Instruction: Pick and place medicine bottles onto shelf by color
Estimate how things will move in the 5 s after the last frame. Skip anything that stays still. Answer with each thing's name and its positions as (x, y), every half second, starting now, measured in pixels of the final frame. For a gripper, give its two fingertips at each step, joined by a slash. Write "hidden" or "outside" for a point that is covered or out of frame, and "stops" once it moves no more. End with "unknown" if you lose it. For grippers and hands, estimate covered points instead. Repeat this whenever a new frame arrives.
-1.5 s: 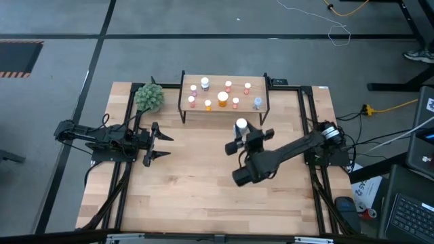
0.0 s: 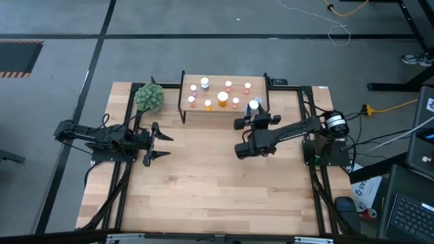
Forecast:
robot's right gripper: (249, 104)/(258, 104) (246, 107)/(255, 106) (247, 103)/(255, 102) (248, 99)/(257, 99) (245, 98)/(256, 98) (242, 97)/(255, 97) (239, 84)/(253, 82) (212, 119)/(220, 106) (234, 149)/(235, 134) (235, 164)/(235, 151) (256, 165)/(255, 153)

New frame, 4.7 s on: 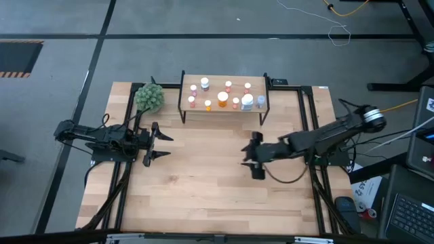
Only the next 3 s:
robot's right gripper: (241, 164)/(241, 151) (262, 163)/(262, 151) (272, 149)/(271, 138) (273, 145)/(272, 134) stops

